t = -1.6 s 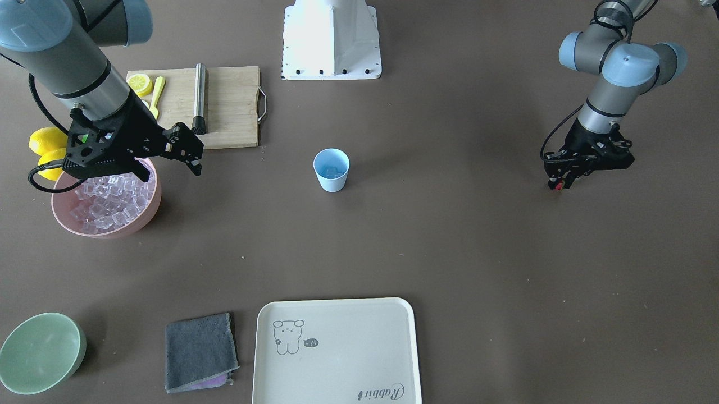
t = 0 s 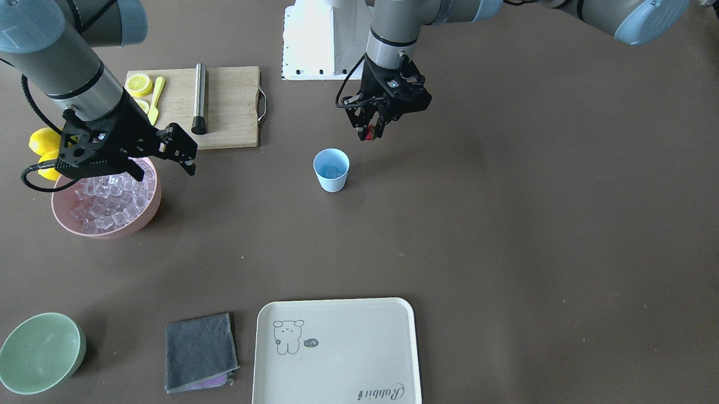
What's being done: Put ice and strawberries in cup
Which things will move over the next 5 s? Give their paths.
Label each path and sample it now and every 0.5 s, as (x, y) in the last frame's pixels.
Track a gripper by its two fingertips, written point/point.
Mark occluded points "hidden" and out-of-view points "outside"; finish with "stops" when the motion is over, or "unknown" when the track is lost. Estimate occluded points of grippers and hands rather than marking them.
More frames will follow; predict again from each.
red strawberry: (370, 134) (342, 151) (329, 163) (328, 171) stops
robot's left gripper: (380, 137)/(366, 139) (345, 157)/(331, 159) (342, 162)/(328, 165) (354, 151)/(317, 156) (442, 156)/(398, 161) (631, 178)/(581, 190) outside/(698, 193) outside outside outside outside
robot's right gripper: (192, 172)/(144, 178) (192, 172)/(145, 178) (192, 173)/(144, 178) (190, 172)/(142, 178) (134, 179)/(85, 184) outside outside outside outside outside outside

